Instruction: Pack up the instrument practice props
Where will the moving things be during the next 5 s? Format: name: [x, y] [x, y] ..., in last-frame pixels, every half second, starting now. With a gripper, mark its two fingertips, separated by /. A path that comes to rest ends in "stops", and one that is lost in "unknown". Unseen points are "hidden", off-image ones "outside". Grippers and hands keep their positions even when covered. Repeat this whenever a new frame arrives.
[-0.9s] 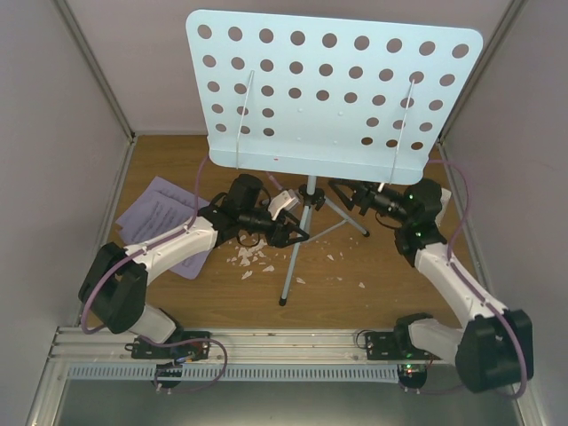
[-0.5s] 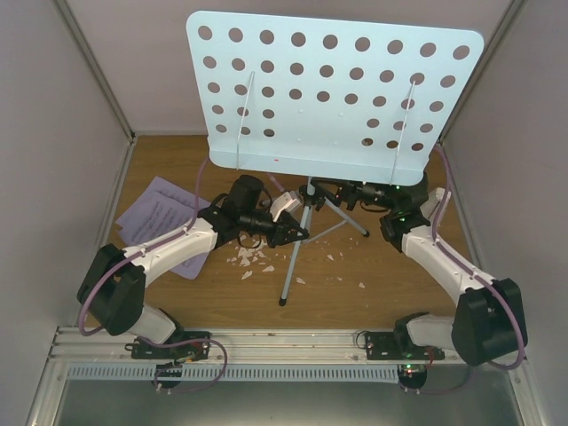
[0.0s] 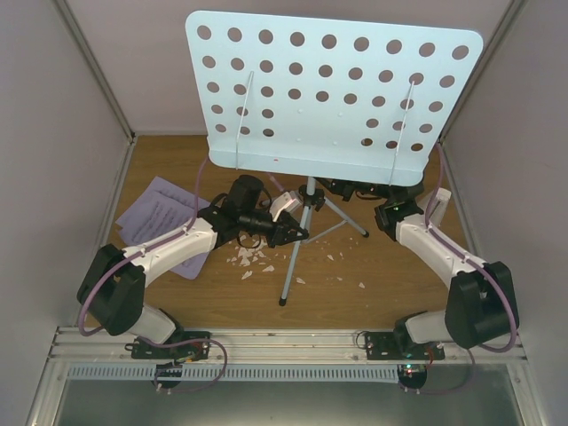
light blue music stand: [325, 121] [319, 128] [328, 127] [330, 138] [326, 161] [321, 189] [319, 205] [320, 208] [323, 213] stops
robot's left gripper: [306, 233]/[307, 235] [303, 234]/[304, 237] [301, 234]/[302, 237] [299, 246]/[300, 248] [290, 252]/[293, 253] [286, 257]/[289, 258] [292, 252]/[308, 263] [283, 260]/[305, 277] [270, 279]/[296, 296] [264, 295]/[292, 313] [268, 300]/[285, 312]
robot's right gripper: [308, 169]/[308, 163] [304, 175]/[305, 169] [302, 189]/[303, 184] [304, 196]/[305, 193] [300, 206]/[302, 207] [299, 219]/[302, 222] [302, 233]/[305, 236] [302, 235]/[308, 243] [316, 240]/[328, 256] [338, 238]/[354, 253] [346, 242]/[363, 257]

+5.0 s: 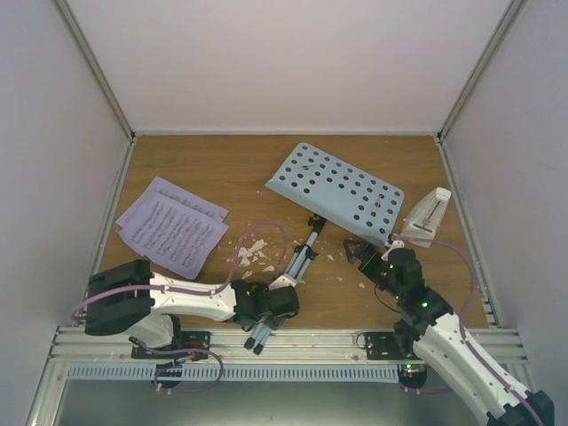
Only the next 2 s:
light blue music stand: [325, 213] [327, 208] [330, 195] [326, 188] [326, 188]
robot's left gripper: [269, 300]/[284, 311] [262, 281]/[274, 291] [260, 259]/[271, 269] [257, 234]/[280, 250] [184, 194]/[214, 194]
robot's right gripper: [346, 242]/[364, 257] [347, 239]/[365, 253] [350, 239]/[370, 253] [357, 222]/[384, 230] [392, 197]/[428, 201]

